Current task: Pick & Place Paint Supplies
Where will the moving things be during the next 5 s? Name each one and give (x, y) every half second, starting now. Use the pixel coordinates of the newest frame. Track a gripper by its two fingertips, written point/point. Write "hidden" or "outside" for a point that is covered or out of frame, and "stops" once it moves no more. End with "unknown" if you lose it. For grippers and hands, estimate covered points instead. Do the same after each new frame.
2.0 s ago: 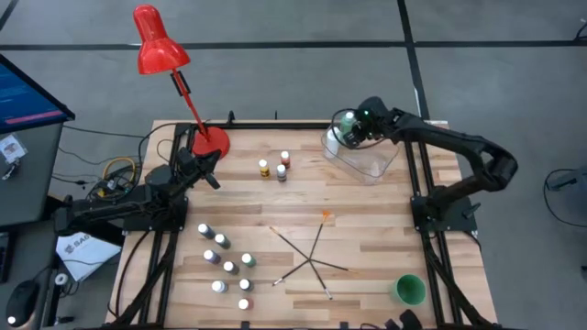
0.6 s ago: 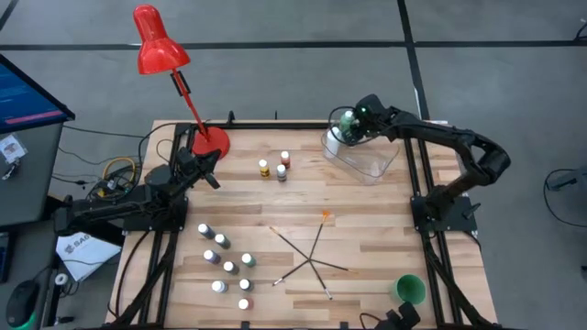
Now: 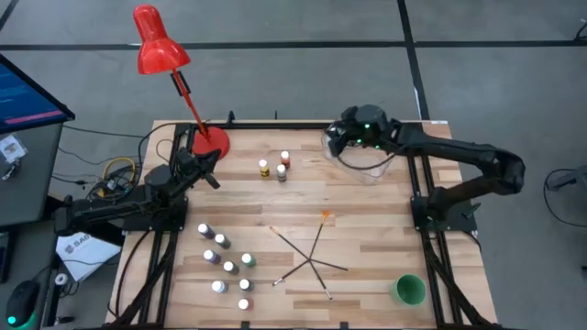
robot's right gripper: (324, 131)/(332, 123) (291, 146)/(298, 135) (282, 151)/(287, 140) (282, 156)/(287, 145) (281, 157)/(286, 146) (282, 157)/(288, 146) (282, 156)/(287, 146) (281, 157)/(287, 147) (284, 155)/(286, 150) (289, 148)/(292, 143) (333, 133)/(337, 127)

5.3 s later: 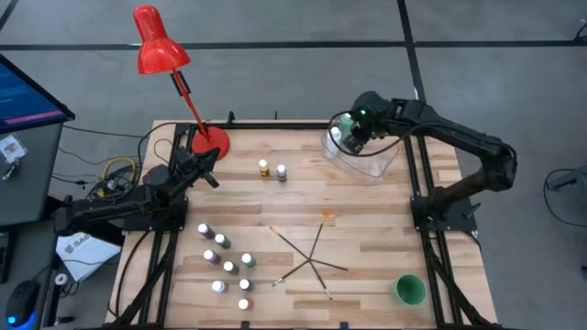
small gray paint bottle: (282, 173) (282, 173) (282, 173) (282, 173) (282, 173) (282, 173) (282, 173) (282, 173) (282, 173) (296, 166) (314, 157)
robot's right gripper: (355, 131)/(360, 126) (348, 140)/(353, 135) (341, 136)/(346, 132) (340, 136)/(346, 131) (339, 131)/(347, 124) (299, 155)/(306, 143) (277, 167)/(283, 154) (278, 171)/(283, 159) (279, 171)/(284, 159) (281, 167)/(283, 162) (288, 164)/(291, 159)

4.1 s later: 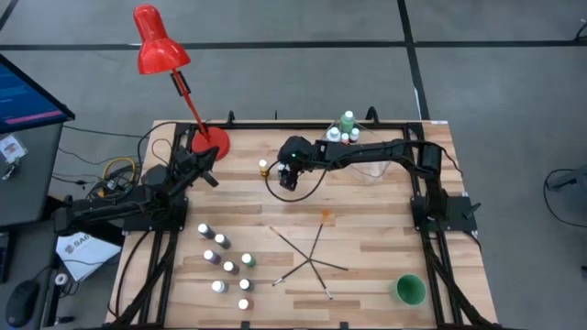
small gray paint bottle: (282, 173) (300, 164) (318, 155) (333, 148) (341, 148) (343, 150) (340, 151) hidden hidden hidden hidden
robot's right gripper: (279, 171)/(284, 160) (281, 167)/(283, 162) (295, 162)/(297, 157) (339, 139)/(344, 134) (350, 143)/(355, 139) (340, 148)/(345, 144) (337, 150)/(343, 144) (339, 144)/(347, 137) (303, 149)/(310, 139) (266, 162)/(272, 149) (258, 167)/(264, 155)

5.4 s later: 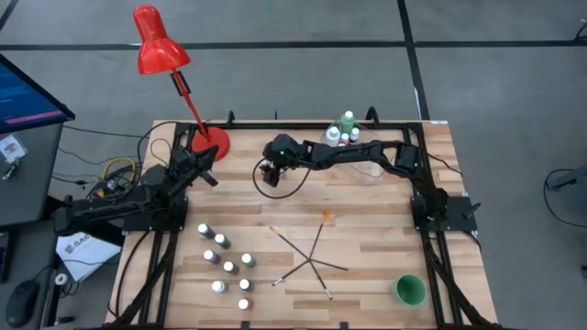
small yellow paint bottle: (264, 169) (265, 168) (276, 159) (330, 145) (357, 140) (361, 139) hidden hidden (361, 142) stops
robot's right gripper: (259, 167)/(264, 155) (260, 163)/(263, 158) (273, 156)/(275, 150) (332, 139)/(336, 134) (359, 134)/(365, 131) (360, 133)/(366, 131) (359, 135)/(365, 133) (357, 136)/(365, 133) (356, 131)/(367, 127) (325, 153)/(332, 143) (284, 206)/(286, 191)

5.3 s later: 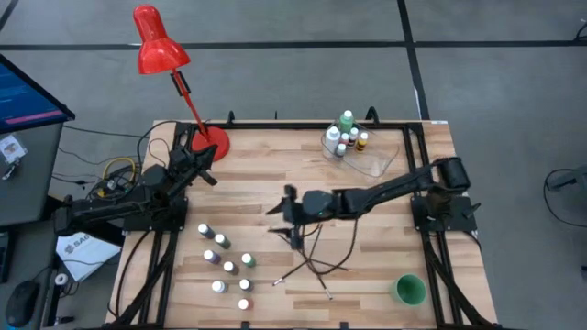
small green paint bottle: (249, 260) (249, 260) (249, 260) (249, 260) (249, 260) (249, 260) (249, 260) (257, 249) (300, 198) (360, 155) (360, 150)
robot's right gripper: (267, 232)/(266, 216) (247, 264)/(243, 248) (245, 269)/(242, 254) (246, 269)/(242, 254) (245, 267)/(242, 252) (245, 268)/(242, 253) (244, 264)/(242, 255) (246, 256)/(245, 249) (301, 196)/(301, 188) (361, 149)/(366, 144) (364, 141)/(370, 138)

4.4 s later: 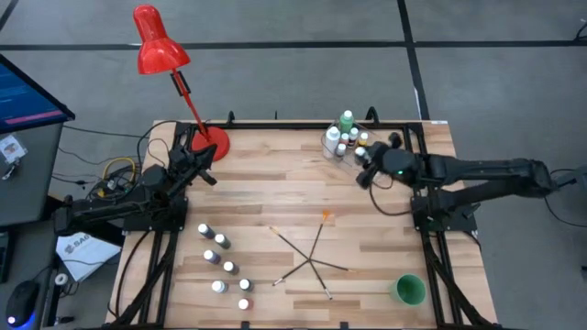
robot's right gripper: (356, 153)/(361, 147) (365, 141)/(371, 138) (355, 140)/(362, 138) (350, 141)/(357, 139) (349, 141)/(358, 137) (340, 139)/(350, 132) (289, 178)/(295, 165) (242, 211)/(244, 194) (222, 233)/(222, 216) (216, 241)/(215, 224) (216, 244)/(216, 228)

